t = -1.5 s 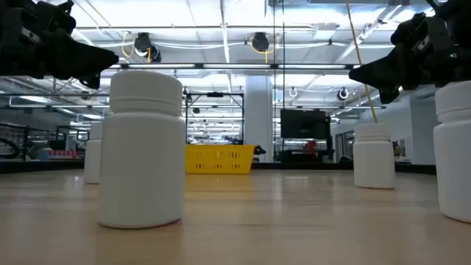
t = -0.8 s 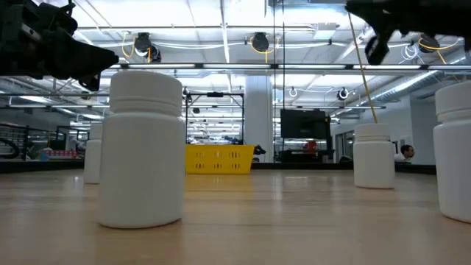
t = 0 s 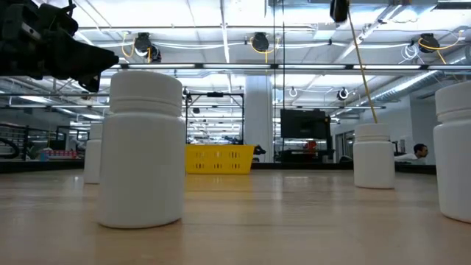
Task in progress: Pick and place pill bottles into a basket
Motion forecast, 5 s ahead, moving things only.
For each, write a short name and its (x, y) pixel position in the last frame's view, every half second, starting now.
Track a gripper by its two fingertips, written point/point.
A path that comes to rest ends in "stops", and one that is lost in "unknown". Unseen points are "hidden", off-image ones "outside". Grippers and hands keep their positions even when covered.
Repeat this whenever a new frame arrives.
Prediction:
white pill bottle: (374, 156) (374, 156) (374, 156) (374, 156) (374, 156) (371, 156) (364, 156) (357, 156) (351, 156) (341, 151) (305, 127)
robot's left gripper: (118, 60)/(114, 56) (116, 74)/(112, 71) (114, 82)/(110, 79) stops
robot's right gripper: outside (333, 79)/(333, 79) (327, 56)/(330, 61) (351, 43)/(359, 67) (356, 88)/(364, 105) (363, 109)/(372, 124) (383, 131)/(388, 141) (374, 134)/(378, 144) (347, 126)/(357, 145) (344, 131)/(351, 145) (352, 144)/(357, 154)

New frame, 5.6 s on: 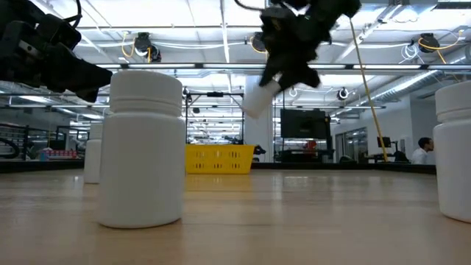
white pill bottle: (261, 99) (252, 117) (244, 135) (238, 149) (237, 153) stops
robot's left gripper: (115, 79)/(111, 76) (115, 81)/(111, 78) (115, 82)/(112, 80) (115, 83)/(112, 80) (115, 82)/(111, 79) (116, 79)/(112, 76) (117, 69)/(114, 66) (118, 62)/(114, 59) stops
robot's right gripper: (259, 84)/(267, 93) (241, 79)/(248, 85) (238, 119)/(243, 122) (239, 139)/(243, 139) (240, 143)/(244, 143) (236, 142)/(242, 143) (238, 126)/(244, 128) (251, 53)/(252, 61) (421, 3)/(408, 46) outside outside

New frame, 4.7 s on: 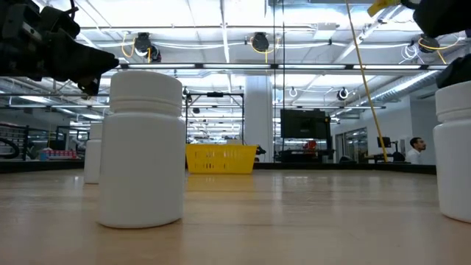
white pill bottle: hidden hidden hidden hidden (447, 103) (380, 85) (306, 69) (268, 82) (250, 105) (250, 126) (249, 137)
yellow plastic basket: (221, 158) (221, 158) (221, 158) (221, 158) (221, 158) (221, 158) (221, 158) (221, 158) (221, 158) (225, 154) (230, 155)
robot's right gripper: outside outside outside outside outside/(451, 111) (363, 59)/(359, 77) (296, 56)/(299, 69) (260, 69)/(265, 79) (242, 103)/(248, 109) (244, 114)/(249, 118) (244, 134)/(248, 137)

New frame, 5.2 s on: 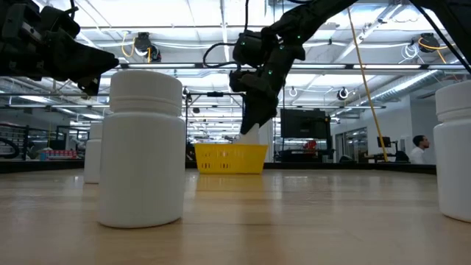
white pill bottle: (249, 141) (249, 152) stops
robot's right gripper: (242, 134)/(246, 136) (244, 144)/(246, 146) (246, 143)/(249, 146) (260, 92)/(265, 102) (288, 33)/(289, 56) outside/(346, 3) (389, 2)/(365, 59) (439, 12)/(409, 73) outside/(450, 113) outside outside/(470, 148)

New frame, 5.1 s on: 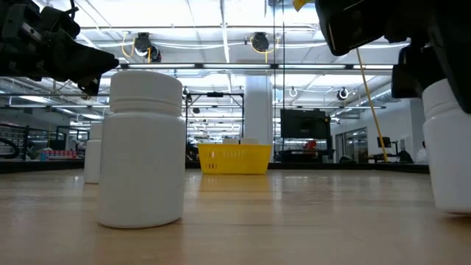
white pill bottle: (231, 155) (231, 155) (231, 155) (231, 155) (231, 155) (231, 155) (227, 155) (219, 155) stops
white pill bottle: (463, 144) (358, 122) (272, 105) (264, 110) (255, 111) (253, 122) (253, 134) (250, 143) (253, 154) stops
robot's right gripper: outside/(463, 146) (340, 99)/(347, 115) (268, 95)/(277, 102) (261, 101)/(269, 106) (254, 100)/(261, 106) (248, 111)/(254, 114) (248, 117)/(253, 120) (248, 134)/(252, 136) (244, 146)/(249, 147) (243, 149)/(248, 151) (240, 134)/(247, 138)

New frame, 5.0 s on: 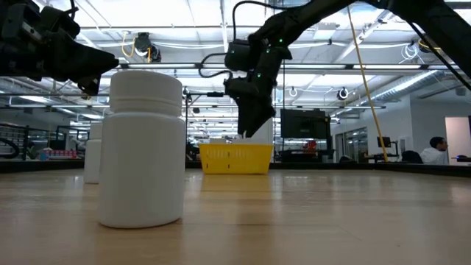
robot's left gripper: (118, 63)/(114, 59) (118, 63)/(114, 59) (118, 63)/(114, 59) (118, 63)/(114, 59) (118, 60)/(114, 56) (115, 19)/(111, 14) (109, 6)/outside outside (120, 12)/(118, 4) (123, 13)/(122, 6) (132, 64)/(132, 56)
robot's right gripper: (240, 134)/(247, 138) (226, 65)/(233, 79) (216, 14)/(217, 19) outside (351, 26)/(351, 26) (378, 52)/(378, 52) (390, 69)/(390, 69) stops

